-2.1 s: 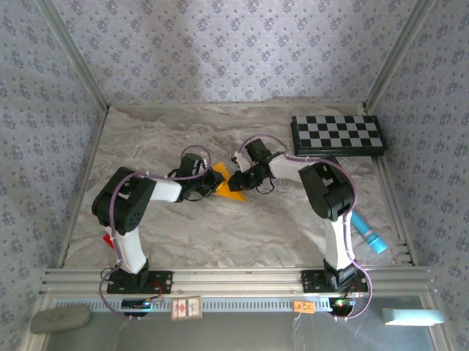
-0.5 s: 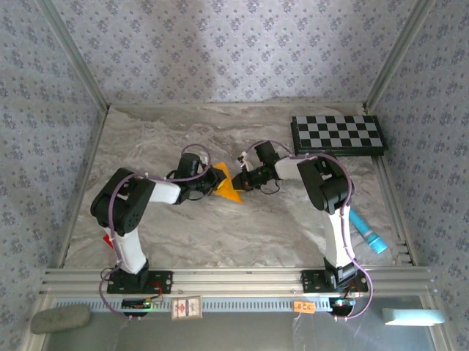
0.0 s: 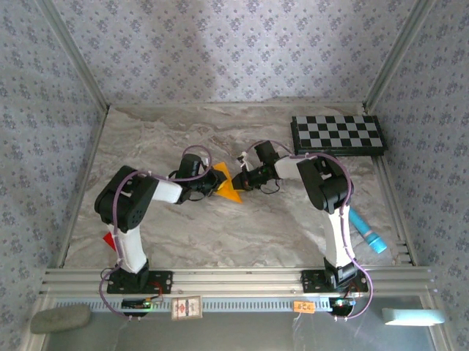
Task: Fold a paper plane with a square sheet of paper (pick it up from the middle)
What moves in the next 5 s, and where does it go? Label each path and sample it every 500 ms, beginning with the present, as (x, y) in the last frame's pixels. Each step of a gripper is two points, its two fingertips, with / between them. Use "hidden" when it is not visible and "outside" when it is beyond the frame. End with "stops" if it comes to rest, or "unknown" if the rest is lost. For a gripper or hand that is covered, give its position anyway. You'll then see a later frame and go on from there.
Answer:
robot's right gripper: (230, 189)/(230, 189) (229, 188)/(231, 189) (237, 191)/(241, 193) (235, 191)/(237, 191) (232, 194)/(234, 195) (234, 195)/(236, 196) stops

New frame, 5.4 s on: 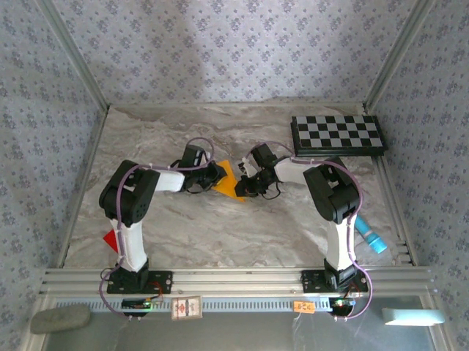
robot's right gripper: (236, 196)/(238, 196) (236, 196)/(238, 196) (239, 197)/(241, 197) (246, 201)/(248, 202) (236, 185)/(241, 185) (233, 187)/(238, 187) (236, 187)/(238, 187) stops

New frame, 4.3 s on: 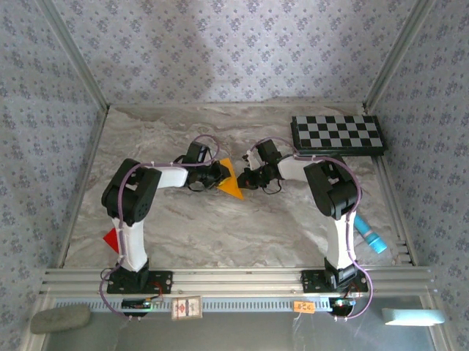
robot's left gripper: (229, 178)/(231, 177) (231, 178)/(233, 176) (230, 179)/(231, 178) (231, 179)/(231, 178) (231, 179)/(231, 178) (231, 180)/(232, 179) (232, 180)/(232, 179) (232, 180)/(233, 179) (231, 179)/(233, 177) (218, 167)/(220, 165) (203, 158)/(206, 157)
robot's right gripper: (238, 187)/(238, 187) (238, 187)/(238, 187) (241, 183)/(244, 183) (233, 186)/(233, 186) (233, 187)/(233, 187) (238, 192)/(238, 192) (250, 205)/(250, 205) (239, 194)/(240, 194) stops

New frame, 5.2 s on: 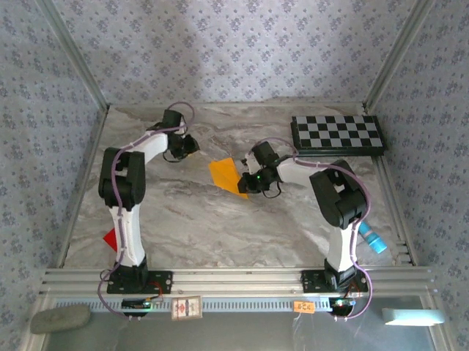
orange folded paper: (226, 176) (226, 176) (226, 176) (225, 165) (224, 154) (222, 146) (222, 142) (219, 140) (207, 144) (190, 149) (199, 160)
robot's left gripper: (193, 152)/(197, 150) (184, 159)/(193, 150) (185, 182)/(194, 170) (190, 177)/(198, 165) (214, 163)/(220, 154) (223, 153)/(226, 149) (225, 147)/(227, 145) (225, 148)/(226, 147) (208, 151)/(209, 150) (196, 158)/(197, 158) (203, 171)/(205, 172)
robot's right gripper: (239, 191)/(241, 191) (235, 167)/(241, 168) (231, 174)/(236, 175) (232, 172)/(232, 173) (230, 149)/(230, 150) (226, 142)/(227, 142) (226, 139)/(226, 139) (229, 138)/(230, 143) (261, 137)/(269, 143) (277, 151)/(290, 155) (280, 155)/(292, 159)

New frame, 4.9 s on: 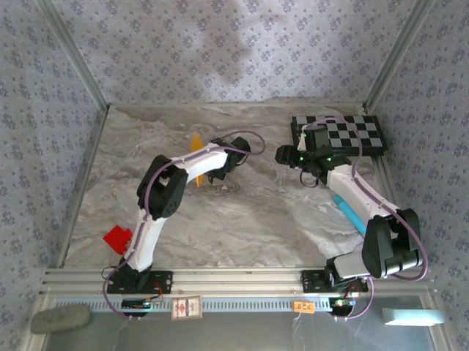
orange folded paper: (197, 159) (206, 164) (213, 167) (219, 168) (221, 167) (222, 169) (237, 179) stops
robot's left gripper: (203, 168)/(204, 169) (205, 174)/(209, 175) (213, 176)/(222, 177) (222, 173)/(231, 172) (213, 176)/(215, 175) (211, 175)/(212, 175) (229, 185)/(229, 185) stops
robot's right gripper: (279, 155)/(292, 158) (279, 156)/(292, 160) (279, 157)/(291, 160) (277, 157)/(290, 161) (269, 161)/(282, 165) (264, 165)/(276, 169) (249, 172)/(254, 174) (242, 182)/(246, 184) (248, 183)/(252, 188) (242, 183)/(245, 186) (245, 185)/(245, 185)

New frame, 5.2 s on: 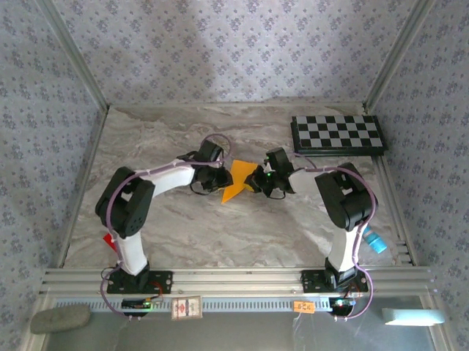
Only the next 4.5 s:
robot's left gripper: (225, 186)/(230, 184) (226, 185)/(237, 187) (231, 186)/(239, 191) (233, 186)/(238, 190) (236, 190)/(237, 191) (238, 192)/(238, 193) stops
robot's right gripper: (245, 184)/(245, 184) (245, 181)/(246, 181) (245, 180)/(245, 180) (245, 179)/(245, 180) (245, 177)/(250, 186) (247, 172)/(256, 184) (255, 166)/(264, 179) (257, 170)/(266, 179) (245, 177)/(251, 181) (237, 176)/(242, 179)

